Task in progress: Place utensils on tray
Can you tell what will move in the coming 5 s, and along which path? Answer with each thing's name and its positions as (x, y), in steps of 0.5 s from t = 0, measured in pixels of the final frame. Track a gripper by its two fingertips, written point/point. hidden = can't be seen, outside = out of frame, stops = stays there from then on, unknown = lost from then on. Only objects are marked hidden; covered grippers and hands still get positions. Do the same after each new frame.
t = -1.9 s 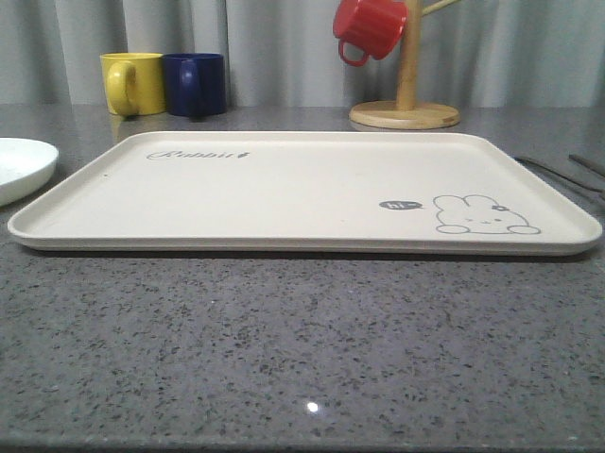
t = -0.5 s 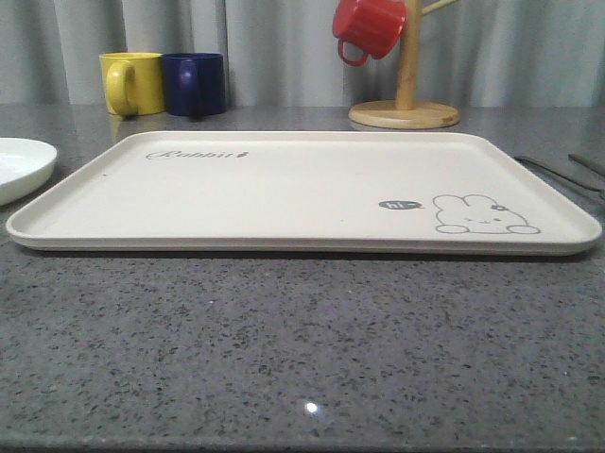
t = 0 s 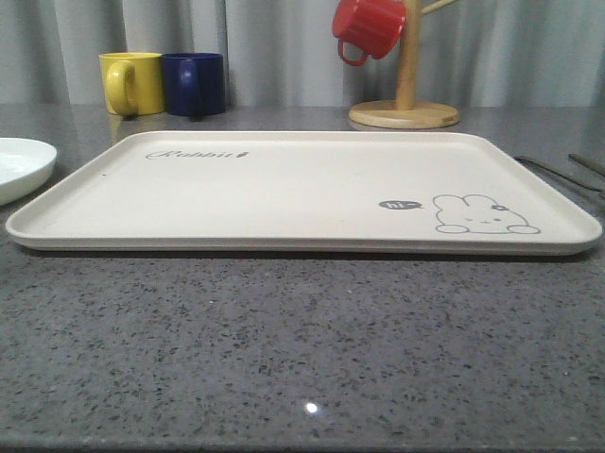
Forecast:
white plate: (23, 170) (23, 170) (23, 170) (23, 170) (23, 170) (24, 134) (55, 30) (167, 104) (208, 151) (202, 175) (203, 175)
left gripper: outside outside outside outside outside outside outside (131, 130)/(113, 132) (130, 141)/(108, 145) (128, 156)/(100, 161) outside

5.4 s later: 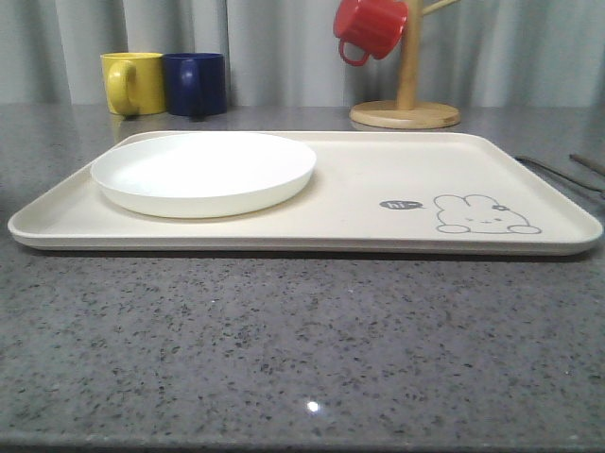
metal fork: (567, 176) (567, 176) (567, 176) (567, 176) (567, 176) (567, 176) (567, 176) (567, 176) (539, 151) (492, 109) (454, 134)
right gripper: outside outside outside outside outside outside outside (569, 191)/(585, 194) (530, 158)/(546, 162) (464, 104)/(480, 107) (434, 111)/(455, 114)

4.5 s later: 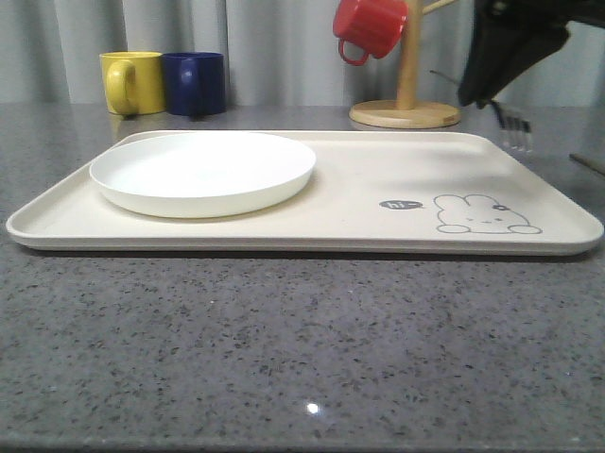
metal fork: (492, 109) (454, 134) (417, 159) (380, 184) stops
metal chopsticks: (589, 165) (589, 165) (589, 165) (589, 165) (589, 165) (589, 165) (587, 160) (580, 134) (529, 124) (471, 146) (450, 175)
right gripper: (464, 104)/(480, 107) (434, 111)/(455, 114) (403, 118)/(430, 122) (372, 125)/(406, 129) outside outside outside outside (527, 126)/(542, 131) (451, 134)/(474, 139) (431, 157)/(464, 163)

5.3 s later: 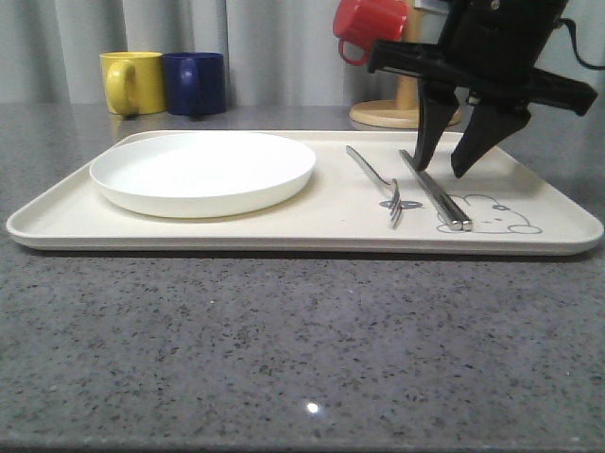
metal spoon: hidden hidden hidden hidden hidden (586, 93) (538, 139) (512, 183) (508, 194) stops
right gripper: (419, 171)/(458, 176) outside outside outside outside outside (526, 139)/(543, 142) (488, 173)/(503, 175) outside outside outside

